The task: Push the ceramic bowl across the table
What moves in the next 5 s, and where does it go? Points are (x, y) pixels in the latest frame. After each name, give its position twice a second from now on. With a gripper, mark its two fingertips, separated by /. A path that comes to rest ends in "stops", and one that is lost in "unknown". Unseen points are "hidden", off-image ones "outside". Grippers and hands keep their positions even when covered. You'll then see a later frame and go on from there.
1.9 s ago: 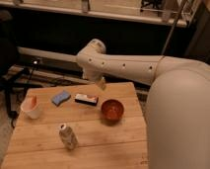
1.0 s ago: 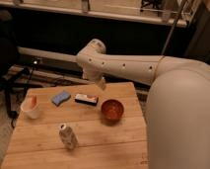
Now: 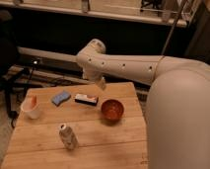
red-brown ceramic bowl: (112, 110) (112, 110) (112, 110) (112, 110) (112, 110) (111, 111) (107, 115) (104, 119) (103, 123) (102, 127) (101, 130)
robot's right gripper: (101, 89)/(82, 78) (111, 88)/(93, 76) (125, 95)/(109, 82) (128, 104)/(113, 91) (130, 104)/(118, 94) (119, 105)/(114, 101) (114, 107)/(105, 101) (112, 111)/(100, 105) (112, 114)/(101, 109) (111, 117)/(99, 112) (114, 121)/(102, 115)

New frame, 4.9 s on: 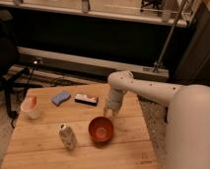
red-brown ceramic bowl: (101, 130) (100, 130) (97, 133) (95, 134) (90, 133) (88, 131) (88, 131) (82, 131) (75, 131) (72, 131) (70, 131)
silver drink can: (68, 136) (68, 136) (68, 136) (68, 136) (68, 136) (67, 137) (67, 137) (63, 138) (56, 142) (55, 144) (54, 146)
robot's right gripper: (112, 120)/(100, 115) (122, 122)/(110, 116) (118, 133)/(105, 128) (119, 140)/(105, 136) (112, 132)/(99, 129) (110, 127)/(96, 125) (111, 130)/(97, 128) (105, 132)/(91, 130) (98, 128)/(84, 126) (92, 124)/(79, 122) (87, 122)/(73, 121)

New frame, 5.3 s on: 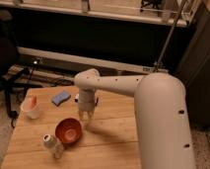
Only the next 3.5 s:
red-brown ceramic bowl: (69, 131) (69, 131) (67, 131) (61, 130) (60, 130) (60, 130) (54, 131) (50, 133)
robot's right gripper: (90, 122)/(76, 121) (97, 133)/(83, 131) (91, 132)/(77, 131) (82, 123)/(69, 123) (83, 120)/(70, 120) (88, 128)/(74, 128) (76, 122)/(62, 124) (70, 119)/(56, 121)

